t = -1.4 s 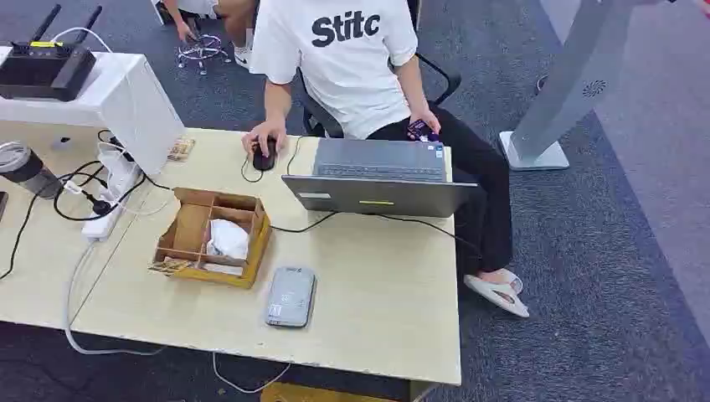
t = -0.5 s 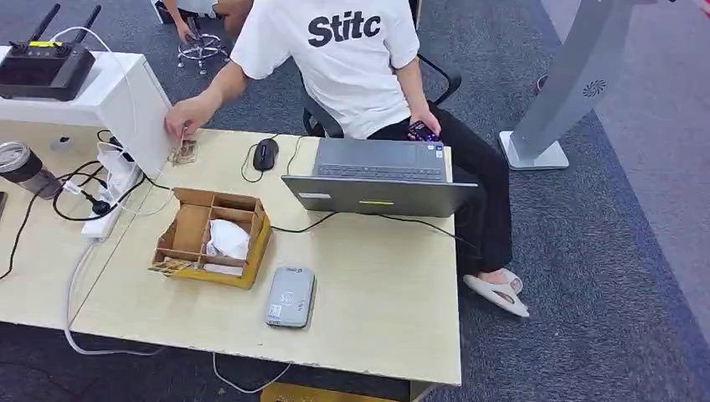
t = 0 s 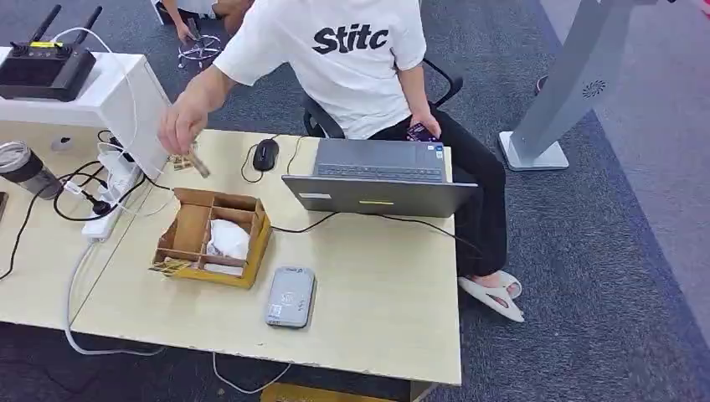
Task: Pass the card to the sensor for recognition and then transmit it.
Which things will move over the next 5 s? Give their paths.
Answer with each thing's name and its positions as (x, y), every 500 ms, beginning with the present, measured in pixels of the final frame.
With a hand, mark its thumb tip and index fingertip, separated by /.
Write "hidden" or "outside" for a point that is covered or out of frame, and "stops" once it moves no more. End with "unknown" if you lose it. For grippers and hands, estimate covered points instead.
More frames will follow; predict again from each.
yellow printed card: (196, 162) (192, 160) (188, 158) (184, 157) (179, 159) (180, 159) (138, 162) (97, 165) (55, 169) (73, 183) (90, 194)
black smartphone: (422, 135) (427, 138) (433, 140) (438, 142) (465, 153) (467, 157) stops
five-fingered robot hand: outside outside outside outside outside outside outside outside (46, 224)/(0, 200) (69, 219)/(0, 189) (90, 216)/(1, 174)
human hand on the left: (190, 147)/(182, 154) (192, 145)/(179, 152) (194, 144)/(176, 149) (196, 143)/(173, 147) (192, 150)/(179, 153) (197, 148)/(177, 153) (157, 147)/(140, 151) (117, 147)/(103, 150) (77, 147)/(65, 148) (101, 158)/(90, 160) (118, 166)/(107, 170)
human hand on the right: (413, 127)/(437, 137) (421, 129)/(442, 139) (429, 131)/(447, 142) (437, 133)/(453, 144) (449, 139)/(472, 144) stops

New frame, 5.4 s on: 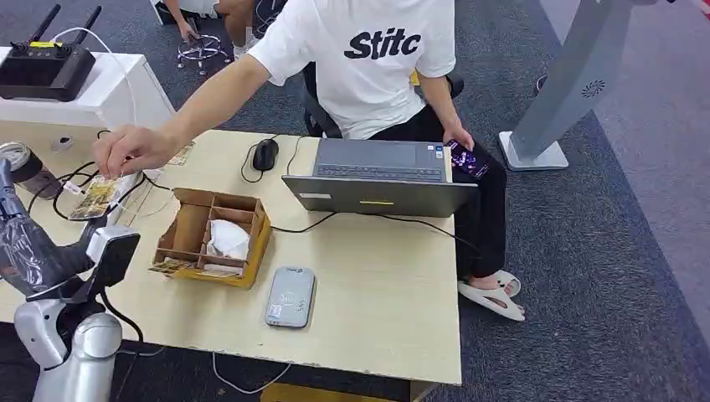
yellow printed card: (95, 198) (70, 192) (69, 197) (164, 184) (251, 227) (280, 256) (271, 276) (260, 267) (248, 251) (217, 230) (111, 193)
black smartphone: (467, 159) (467, 159) (467, 159) (465, 155) (464, 153) (463, 147) (463, 138) (463, 136) stops
five-fingered robot hand: (100, 218)/(4, 161) (65, 200)/(61, 193) (72, 201)/(67, 193) (163, 190)/(159, 180) (249, 232)/(249, 222) (278, 261)/(280, 251) (269, 281)/(270, 270) (256, 273)/(257, 262) (241, 257)/(242, 246) (208, 238)/(208, 226) (101, 204)/(101, 192)
human hand on the left: (122, 171)/(111, 177) (92, 178)/(83, 177) (209, 179)/(189, 187) (215, 189)/(205, 197) (198, 170)/(186, 177) (181, 165)/(171, 170) (164, 170)/(158, 173) (170, 163)/(163, 166) (181, 153)/(172, 158) (187, 146)/(178, 152) (171, 150)/(171, 157)
human hand on the right: (447, 142)/(470, 150) (447, 142)/(470, 150) (447, 142)/(470, 150) (444, 140)/(468, 147) (442, 138)/(467, 144) (440, 135)/(466, 138) (439, 130)/(464, 128) (438, 128)/(464, 126) stops

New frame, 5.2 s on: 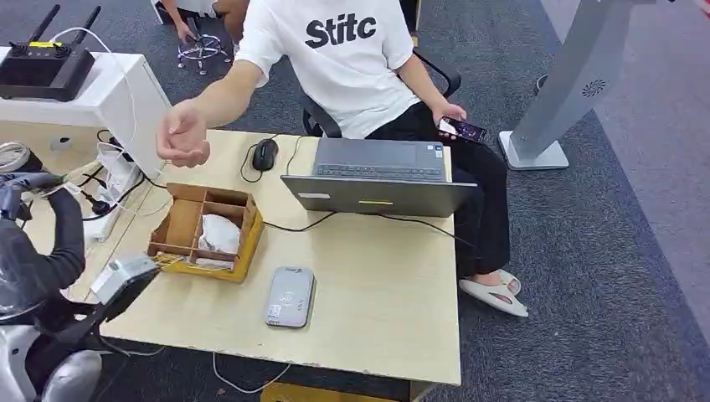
yellow printed card: (69, 178) hidden hidden (42, 175) (123, 163) (205, 151) (214, 151) stops
black smartphone: (463, 130) (460, 129) (457, 128) (448, 117) (435, 107) (422, 98) (418, 105) (418, 111) (418, 118) (417, 125) (414, 130)
five-fingered robot hand: (58, 191)/(59, 179) (32, 197)/(32, 181) (7, 203)/(5, 183) (24, 187)/(17, 165) (81, 186)/(53, 144) (138, 184)/(90, 123) (195, 265)/(161, 208) (211, 304)/(193, 232) (190, 304)/(179, 235) (169, 304)/(164, 237) (156, 299)/(155, 236)
human hand on the left: (164, 151)/(169, 159) (90, 159)/(92, 175) (15, 166)/(15, 191) (44, 167)/(43, 178) (131, 156)/(123, 164) (217, 144)/(202, 150) (224, 147)/(203, 152) (214, 135)/(211, 143) (214, 134)/(212, 142) (214, 133)/(212, 142) (210, 138)/(206, 146)
human hand on the right: (436, 122)/(464, 119) (435, 120)/(462, 118) (434, 118)/(460, 117) (431, 108)/(449, 109) (428, 99)/(433, 108) (425, 90)/(418, 107) (423, 97)/(415, 114) (420, 105)/(416, 119) (421, 111)/(415, 124) (422, 117)/(413, 130) (419, 121)/(413, 133)

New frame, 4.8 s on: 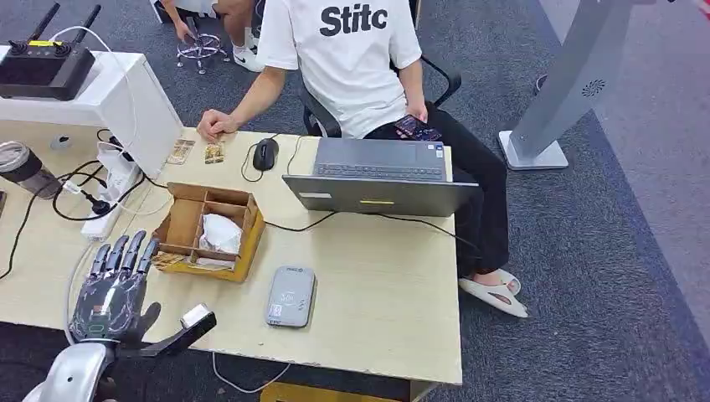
yellow printed card: (163, 260) (163, 260) (163, 260) (163, 260) (163, 260) hidden hidden hidden hidden hidden (129, 207)
black smartphone: (417, 129) (409, 132) (402, 134) stops
five-fingered robot hand: (156, 304)/(155, 239) (156, 292)/(155, 231) (157, 279)/(154, 222) (174, 277)/(166, 219) (191, 277)/(178, 217) (198, 278)/(184, 218) (195, 281)/(192, 244) (182, 272)/(189, 256) (163, 252)/(169, 236) (144, 232)/(150, 215) (133, 213)/(138, 195)
human hand on the left: (214, 132)/(213, 141) (205, 148)/(195, 155) (197, 169)/(175, 174) (196, 181)/(172, 186) (196, 184)/(173, 190) (192, 186)/(170, 193) (190, 189)/(170, 195) (188, 189)/(171, 194) (186, 184)/(171, 189) (184, 179)/(171, 183) (170, 171)/(157, 175)
human hand on the right: (423, 120)/(413, 133) (414, 123)/(413, 133) (407, 126)/(414, 133) stops

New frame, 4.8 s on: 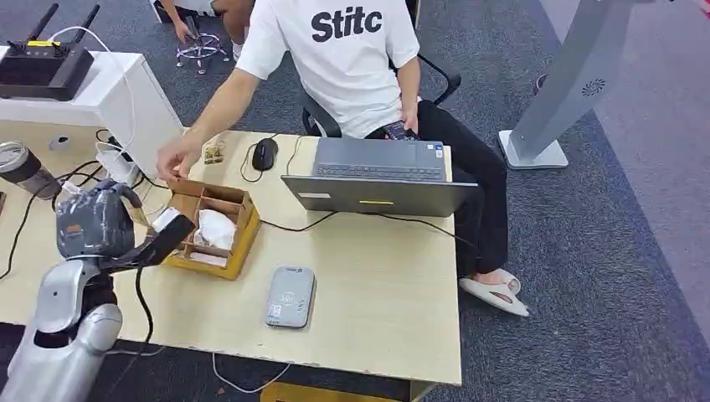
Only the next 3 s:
yellow printed card: (139, 217) (116, 192) (93, 167) (70, 142) (122, 136) (174, 129) (205, 126)
five-fingered robot hand: (132, 220)/(139, 203) (133, 203)/(138, 182) (135, 186)/(136, 160) (136, 169)/(135, 139) (147, 161)/(137, 119) (157, 153)/(140, 99) (163, 148)/(141, 87)
human hand on the left: (183, 175)/(171, 180) (150, 164)/(136, 167) (117, 153)/(101, 155) (84, 141)/(67, 142) (132, 133)/(118, 135) (180, 125)/(170, 128) (209, 120)/(201, 123)

